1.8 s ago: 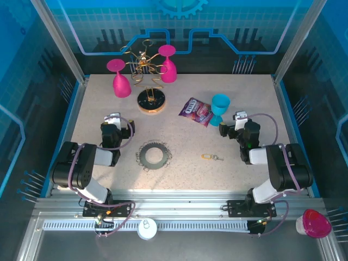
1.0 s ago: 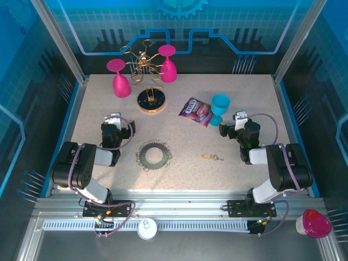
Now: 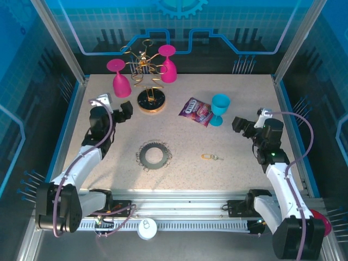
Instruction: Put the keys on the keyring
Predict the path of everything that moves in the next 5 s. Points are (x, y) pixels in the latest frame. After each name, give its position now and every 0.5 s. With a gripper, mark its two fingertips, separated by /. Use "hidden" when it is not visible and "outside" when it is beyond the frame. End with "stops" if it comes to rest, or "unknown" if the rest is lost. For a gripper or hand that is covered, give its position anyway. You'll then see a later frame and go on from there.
metal disc with keyrings: (154, 156) (154, 156) (154, 156) (154, 156) (154, 155) (154, 155) (155, 154) (158, 150) (161, 145) (162, 140) (157, 135)
robot's left gripper: (109, 107)/(127, 102) (138, 132)/(152, 123) (131, 147)/(141, 136) (130, 164)/(137, 155) (138, 165)/(143, 160) (140, 165)/(142, 164) (141, 162)/(141, 162) (146, 138)/(146, 138) (153, 135)/(153, 136) (156, 130)/(156, 131) (147, 128)/(147, 128)
robot's right gripper: (237, 118)/(253, 122) (197, 141)/(206, 135) (177, 151)/(182, 147) (168, 156)/(173, 152) (173, 156)/(179, 153) (174, 153)/(181, 150) (176, 152)/(182, 149) (186, 134)/(192, 132) (187, 134)/(192, 129) (191, 142)/(195, 138) (181, 151)/(184, 146)

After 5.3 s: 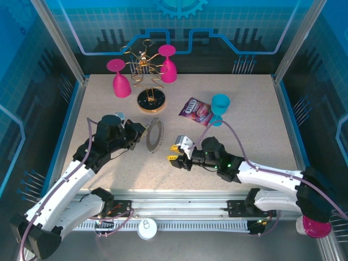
metal disc with keyrings: (155, 135) (156, 132) (157, 131) (156, 131) (156, 131) (156, 138) (160, 151) (165, 155) (169, 155) (168, 154) (166, 153)
robot's left gripper: (146, 129)/(146, 128) (146, 126)/(146, 126) (146, 126)/(146, 126) (146, 126)/(146, 126) (146, 126)/(146, 126) (143, 131)/(143, 131) (146, 151)/(149, 144) (137, 152)/(145, 143) (154, 140)/(161, 147) (170, 154)/(171, 160) (174, 153)/(173, 158)
robot's right gripper: (168, 157)/(171, 149) (156, 154)/(159, 148) (156, 152)/(159, 147) (156, 152)/(158, 149) (156, 149)/(156, 148) (160, 152)/(160, 152) (171, 161)/(171, 161) (175, 165)/(176, 165) (179, 158)/(179, 157) (176, 156)/(176, 156) (176, 154)/(176, 154)

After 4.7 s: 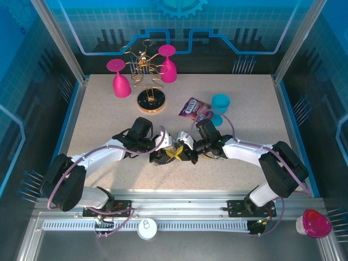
metal disc with keyrings: (166, 154) (167, 152) (168, 151) (169, 150) (175, 149) (182, 154) (180, 156) (180, 156) (180, 156) (180, 155) (182, 153)
robot's left gripper: (173, 152)/(173, 157) (173, 154)/(173, 158) (174, 154)/(173, 158) (175, 154)/(175, 156) (177, 152)/(177, 153) (180, 155)/(180, 156) (178, 148)/(180, 154) (174, 162)/(180, 163) (172, 167)/(178, 169) (177, 166)/(181, 168) (180, 167)/(180, 167)
robot's right gripper: (176, 156)/(176, 156) (176, 153)/(176, 152) (176, 152)/(176, 152) (176, 153)/(176, 153) (179, 152)/(180, 145) (189, 159)/(191, 153) (193, 152)/(197, 149) (207, 159)/(212, 158) (209, 160)/(215, 159) (210, 159)/(216, 158) (212, 158)/(217, 157)

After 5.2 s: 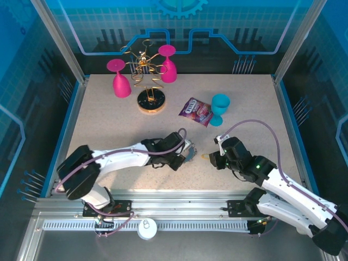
metal disc with keyrings: (182, 152) (182, 159) (182, 166) (182, 165) (182, 163) (182, 162) (181, 164) (180, 165) stops
robot's left gripper: (180, 161)/(180, 161) (181, 150)/(181, 150) (181, 157)/(181, 157) (182, 158)/(182, 158) (183, 156)/(183, 156) (183, 157)/(183, 157) (183, 158)/(183, 158) (183, 158)/(183, 160) (169, 146)/(173, 161) (170, 157)/(173, 171) (174, 161)/(175, 173)
robot's right gripper: (212, 155)/(216, 153) (192, 152)/(194, 148) (185, 157)/(186, 154) (184, 158)/(184, 154) (185, 161)/(185, 157) (183, 161)/(183, 158) (183, 160)/(183, 156) (182, 160)/(182, 160) stops

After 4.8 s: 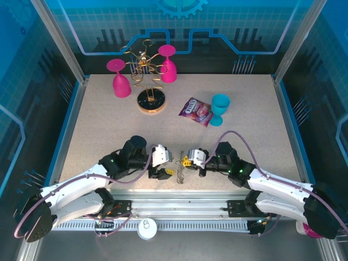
robot's left gripper: (173, 159)/(175, 172) (175, 162)/(176, 173) (176, 168)/(175, 176) (175, 159)/(176, 166) (178, 162)/(178, 167) (178, 164)/(178, 164) (175, 161)/(175, 161) (175, 163)/(175, 163) (174, 157)/(174, 165) (173, 159)/(174, 167) (176, 165)/(176, 166)

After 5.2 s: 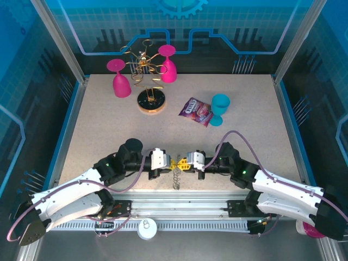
metal disc with keyrings: (177, 172) (176, 174) (176, 175) (176, 174) (186, 163) (219, 141) (235, 144) (239, 147) (240, 147) (240, 150) (240, 152)
key with yellow tag: hidden hidden hidden hidden hidden (212, 157) (212, 157) (212, 157) (212, 159) (198, 162) (184, 165)
robot's left gripper: (176, 166)/(176, 166) (176, 168)/(176, 168) (175, 169)/(175, 169) (176, 169)/(176, 170) (174, 149)/(177, 168) (175, 136)/(184, 147) (205, 144)/(212, 149) (212, 152)/(217, 155) (212, 157)/(214, 159) (195, 160)/(196, 161) (181, 150)/(189, 155)
robot's right gripper: (179, 165)/(179, 165) (181, 167)/(181, 163) (179, 170)/(179, 166) (177, 169)/(177, 167) (185, 154)/(185, 154) (230, 131)/(230, 131) (246, 135)/(246, 135) (250, 137)/(250, 137) (250, 138)/(250, 138) (249, 138)/(250, 138) (244, 139)/(244, 139)

